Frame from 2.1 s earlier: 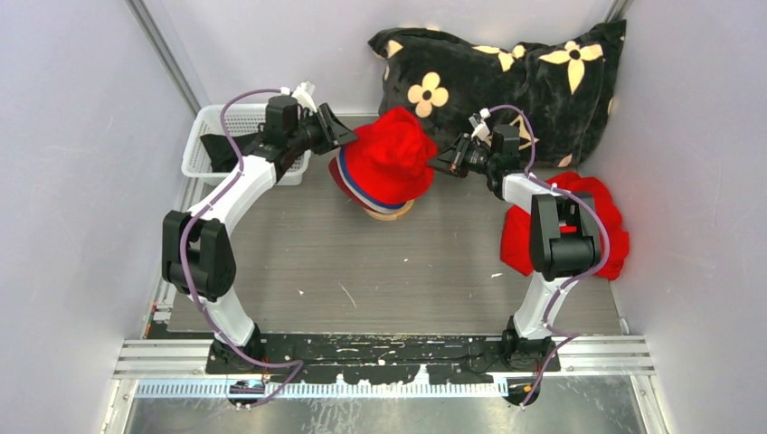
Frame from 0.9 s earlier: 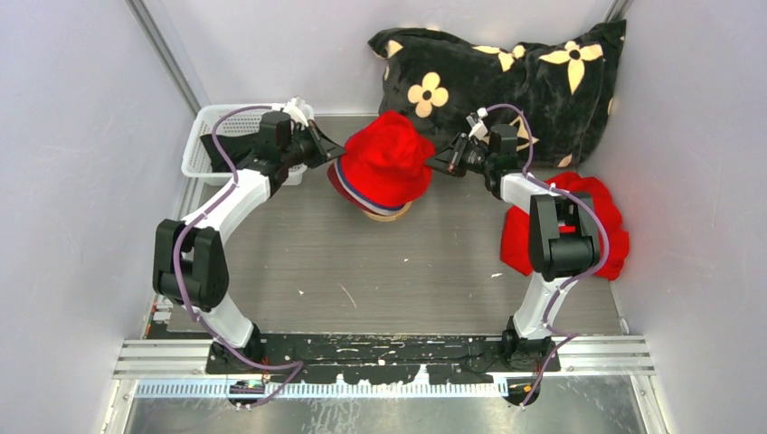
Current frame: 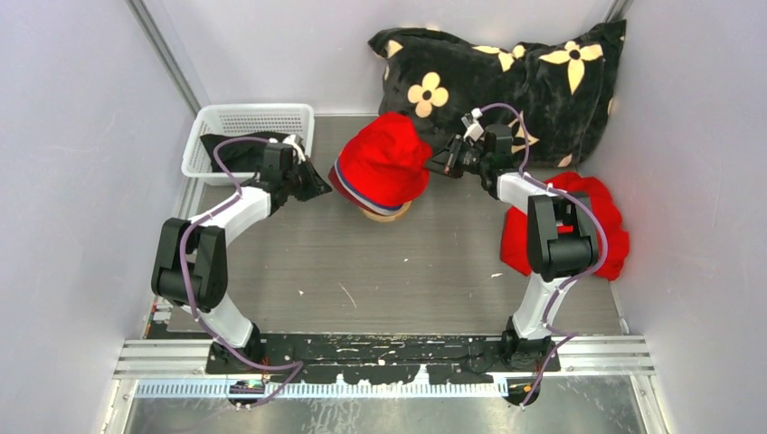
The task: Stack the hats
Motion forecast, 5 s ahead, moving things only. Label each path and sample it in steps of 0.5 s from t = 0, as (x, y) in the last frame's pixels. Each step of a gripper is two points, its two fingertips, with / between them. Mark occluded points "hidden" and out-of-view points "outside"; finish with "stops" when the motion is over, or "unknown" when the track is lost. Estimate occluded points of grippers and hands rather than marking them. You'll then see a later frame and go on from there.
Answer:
robot's left gripper: (329, 189)/(330, 188) (309, 157)/(314, 155) (316, 155)/(321, 153) (321, 162)/(328, 159) (325, 167)/(332, 164) (329, 168)/(334, 166) (327, 171)/(327, 171) (325, 170)/(326, 170) (329, 156)/(330, 155) (332, 150)/(333, 150) (333, 150)/(333, 149)
robot's right gripper: (421, 165)/(422, 165) (414, 162)/(429, 166) (395, 178)/(413, 178) (398, 178)/(419, 178) (400, 176)/(422, 176) (400, 176)/(422, 175) (401, 174)/(423, 173) (407, 166)/(428, 166) (410, 153)/(426, 154) (407, 166)/(419, 167) (406, 171)/(410, 172)

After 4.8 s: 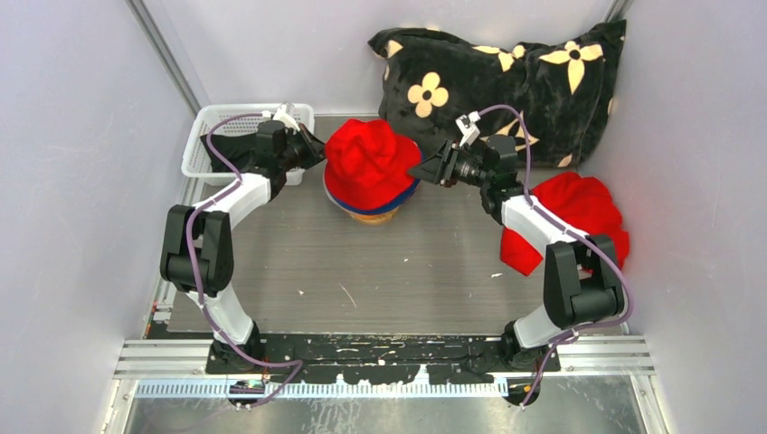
robot's left gripper: (333, 150)/(333, 149) (333, 148)/(333, 148) (333, 145)/(334, 145) (334, 144)/(334, 144) (333, 146)/(334, 146) (317, 152)/(320, 151) (292, 150)/(298, 147) (333, 162)/(339, 160) (336, 167)/(342, 166) (325, 164)/(331, 162) (258, 125)/(279, 114)
robot's right gripper: (408, 171)/(414, 172) (406, 174)/(406, 174) (410, 185)/(410, 185) (410, 190)/(410, 190) (409, 191)/(409, 191) (409, 193)/(410, 194) (419, 188)/(433, 191) (424, 178)/(439, 183) (421, 166)/(436, 171) (420, 163)/(434, 167) (420, 161)/(434, 165)

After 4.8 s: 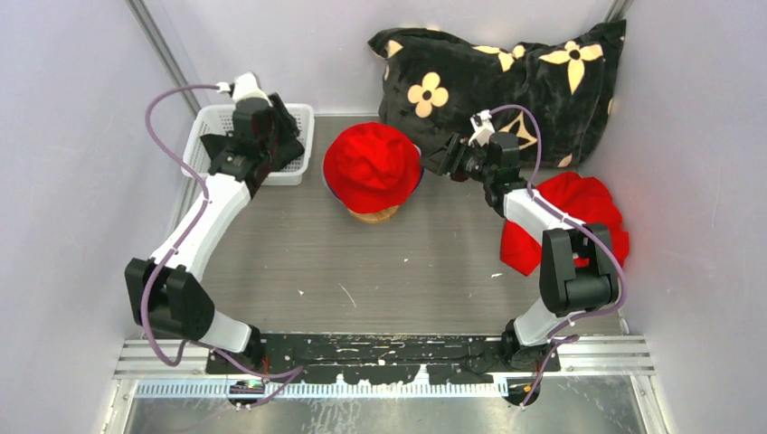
black bucket hat: (252, 152) (252, 152) (252, 152) (252, 152) (253, 130) (272, 94) (314, 101) (342, 108) (364, 121) (370, 132) (368, 136)
robot's left gripper: (276, 126)/(292, 119) (256, 154)/(281, 145) (263, 156)/(288, 150) (277, 159)/(278, 159) (269, 134)/(270, 133) (272, 89)/(273, 89) (323, 98)/(324, 98) (337, 112)/(338, 112) (359, 133)/(360, 134) (367, 151)/(368, 152) (367, 157)/(367, 158)
robot's right gripper: (420, 161)/(434, 165) (419, 160)/(433, 164) (419, 161)/(433, 164) (419, 161)/(433, 165) (419, 161)/(433, 165) (419, 161)/(433, 165) (416, 127)/(432, 128) (401, 95)/(415, 93) (391, 100)/(402, 99) (389, 102)/(400, 102) (389, 112)/(400, 113)

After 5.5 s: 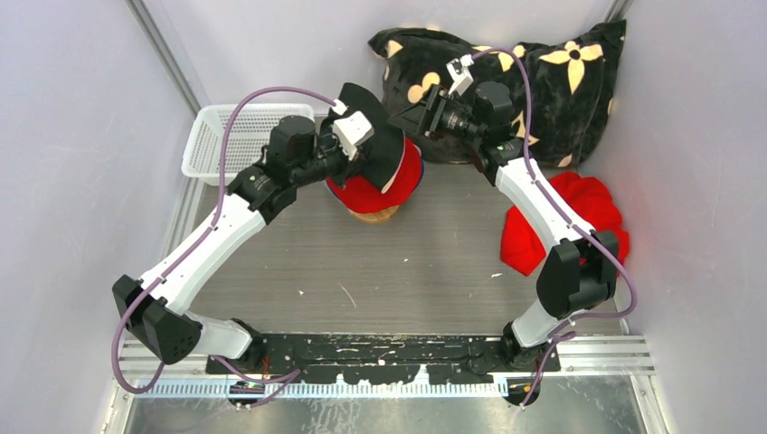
black bucket hat: (367, 138) (366, 139) (366, 142) (366, 143) (366, 123) (367, 102) (341, 101) (306, 115) (287, 140) (295, 150) (323, 147)
robot's left gripper: (367, 160)/(368, 161) (369, 163)/(369, 164) (368, 166)/(369, 167) (368, 166)/(369, 167) (349, 139)/(357, 146) (309, 111)/(335, 122) (248, 102)/(277, 101) (232, 115)/(260, 111) (216, 122)/(245, 116) (227, 128)/(254, 123) (238, 131)/(264, 126)
robot's right gripper: (388, 120)/(399, 123) (386, 124)/(397, 127) (385, 128)/(395, 131) (388, 129)/(388, 129) (382, 96)/(382, 96) (374, 69)/(375, 69) (330, 56)/(330, 56) (298, 77)/(298, 77) (279, 102)/(279, 102) (302, 127)/(302, 127) (338, 103)/(338, 103)

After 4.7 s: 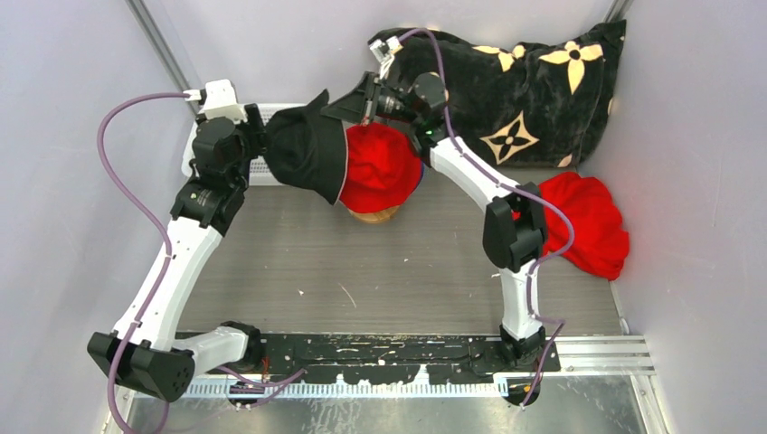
black bucket hat: (307, 147) (337, 147) (363, 151) (374, 162) stops
robot's left gripper: (233, 129)/(260, 124) (244, 131)/(270, 127) (254, 130)/(278, 126) (266, 139)/(288, 135) (282, 150)/(303, 147) (309, 137)/(327, 136) (318, 130)/(330, 127) (325, 134)/(332, 131) (329, 137)/(333, 135) (329, 141)/(329, 140) (324, 158)/(324, 158)
robot's right gripper: (319, 112)/(319, 112) (363, 111)/(363, 111) (402, 123)/(402, 123) (417, 138)/(417, 138) (416, 153)/(416, 153) (416, 152)/(416, 152) (416, 150)/(416, 150) (416, 147)/(416, 147) (416, 146)/(416, 146) (415, 145)/(415, 145) (411, 152)/(411, 152)

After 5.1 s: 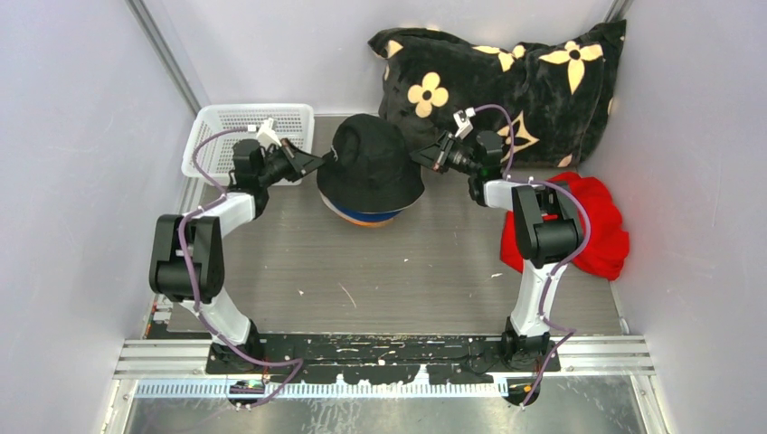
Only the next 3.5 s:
robot's left gripper: (321, 160)/(322, 160) (317, 163)/(317, 163) (324, 174)/(325, 174) (326, 190)/(327, 190) (328, 197)/(329, 196) stops
robot's right gripper: (410, 156)/(410, 156) (412, 154)/(419, 158) (428, 126)/(438, 131) (433, 161)/(443, 167) (433, 179)/(440, 185) (427, 183)/(432, 188) (419, 185)/(421, 188) (416, 189)/(416, 189)

